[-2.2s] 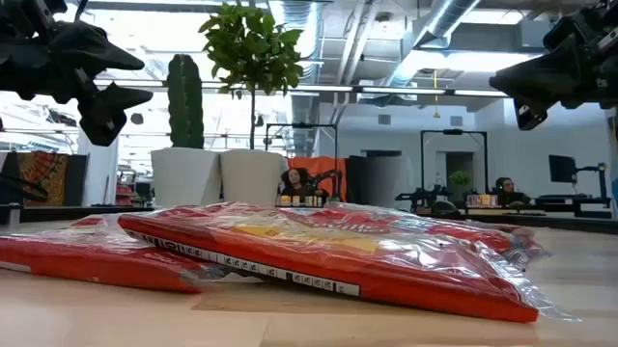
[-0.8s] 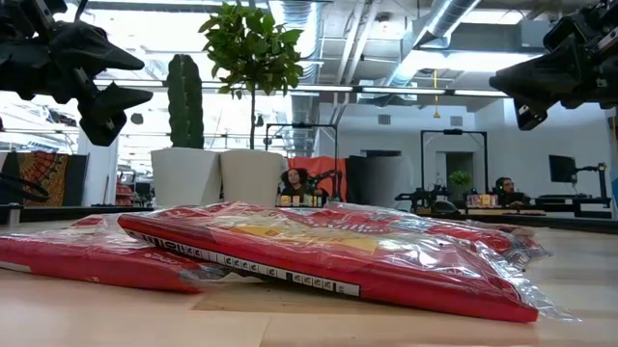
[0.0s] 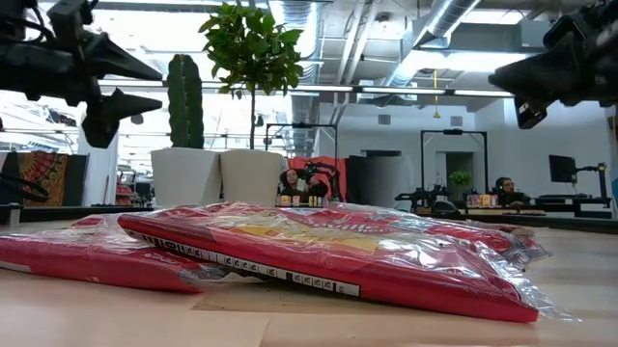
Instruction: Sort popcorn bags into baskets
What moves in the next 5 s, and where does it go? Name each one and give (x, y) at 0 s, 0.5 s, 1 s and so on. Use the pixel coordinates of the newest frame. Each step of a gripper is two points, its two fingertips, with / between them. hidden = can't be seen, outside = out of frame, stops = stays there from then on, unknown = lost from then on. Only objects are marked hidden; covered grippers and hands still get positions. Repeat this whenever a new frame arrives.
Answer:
red popcorn bag: (467, 230) (467, 230) (467, 230) (467, 230) (467, 230) (463, 221) (467, 176) (516, 90) (579, 17) hidden hidden
robot's left gripper: (165, 105)/(164, 81) (165, 108)/(168, 83) (169, 85)/(169, 59) (168, 91)/(170, 66) (168, 100)/(171, 76) (168, 105)/(171, 80) (166, 112)/(170, 88) (165, 117)/(170, 94) (162, 124)/(168, 102) stops
robot's right gripper: (499, 87)/(491, 97) (504, 49)/(495, 64) (481, 85)/(480, 95) (466, 190)/(485, 198) (442, 248)/(468, 246) (454, 265)/(457, 265) (447, 223)/(448, 223) (509, 116)/(509, 117) outside outside outside

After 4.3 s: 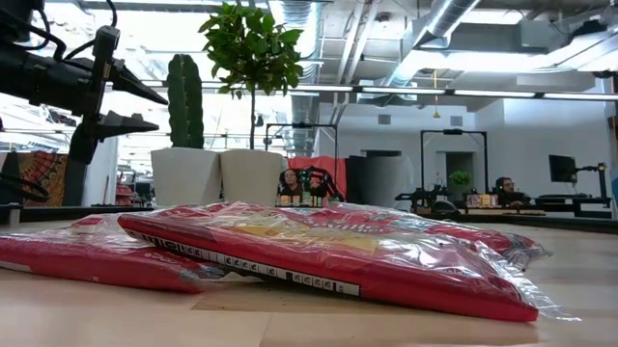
red popcorn bag: (431, 235) (431, 235) (431, 235) (431, 235) (431, 235) (431, 235) (427, 232) (396, 196) (479, 120) (562, 44) hidden
robot's right gripper: outside outside outside outside (467, 170)/(467, 184) (416, 271)/(425, 270) (422, 280)/(423, 280) (398, 188)/(398, 188) (444, 111)/(444, 111) outside outside

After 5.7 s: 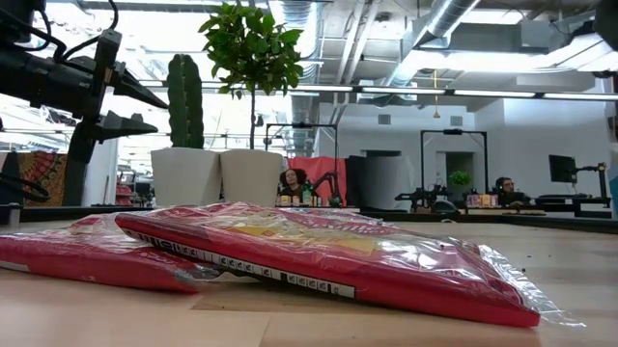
red popcorn bag: (314, 222) (314, 222) (314, 222) (314, 222) (314, 222) (312, 222) (321, 200) (383, 146) (484, 89) (599, 72) hidden
robot's right gripper: outside outside outside (409, 136)/(412, 152) (318, 205)/(325, 212) (320, 269)/(325, 263) (336, 231)/(336, 231) (370, 156)/(370, 156) (531, 100)/(531, 100) outside outside

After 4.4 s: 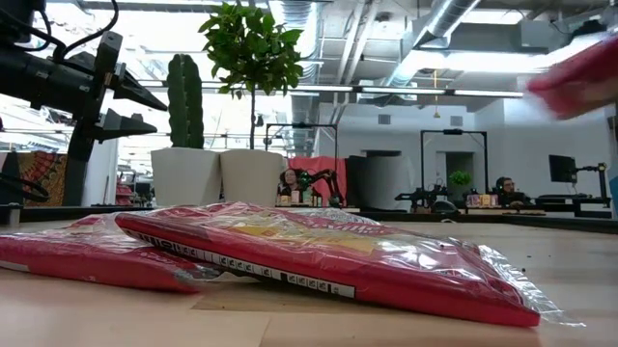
red popcorn bag: (323, 224) (323, 224) (323, 224) (323, 224) (323, 224) (323, 224) (323, 224) (323, 224) (333, 220) (340, 172) (439, 83)
robot's right gripper: outside outside outside outside (582, 126)/(556, 142) (378, 166)/(375, 169) (322, 226)/(323, 222) (317, 251)/(319, 247) (321, 224)/(322, 224) (339, 160)/(339, 160) (452, 73)/(452, 74)

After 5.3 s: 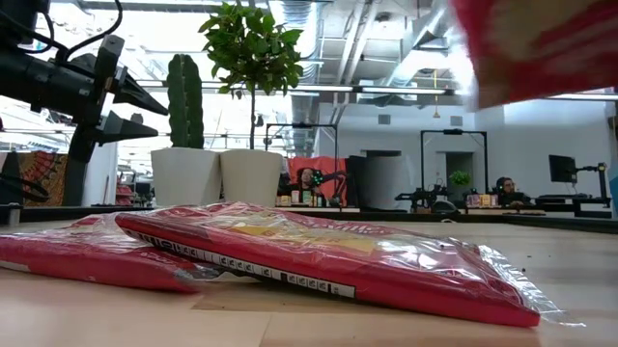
red popcorn bag: (335, 263) (335, 263) (335, 263) (335, 263) (335, 263) (335, 263) (336, 260) (339, 253) (356, 253) (383, 258) (410, 262)
robot's right gripper: outside outside outside outside outside (421, 33)/(426, 68) (339, 102)/(346, 121) (327, 225)/(334, 232) (363, 311)/(367, 308) (382, 243)/(382, 243) (396, 168)/(397, 177)

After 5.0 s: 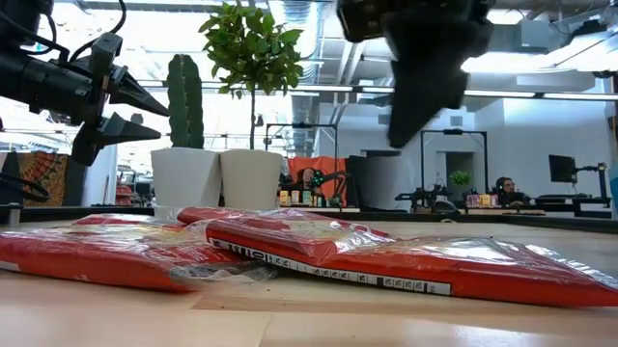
red popcorn bag: (410, 262) (414, 264) (407, 240) (348, 205) (372, 83) (443, 6) (568, 20) (616, 101) hidden hidden hidden
robot's right gripper: (396, 168)/(397, 177) (408, 297)/(415, 291) (425, 308)/(425, 307) (372, 224)/(372, 225) (395, 156)/(395, 156) (486, 30)/(486, 30) outside outside outside outside (442, 30)/(444, 67)

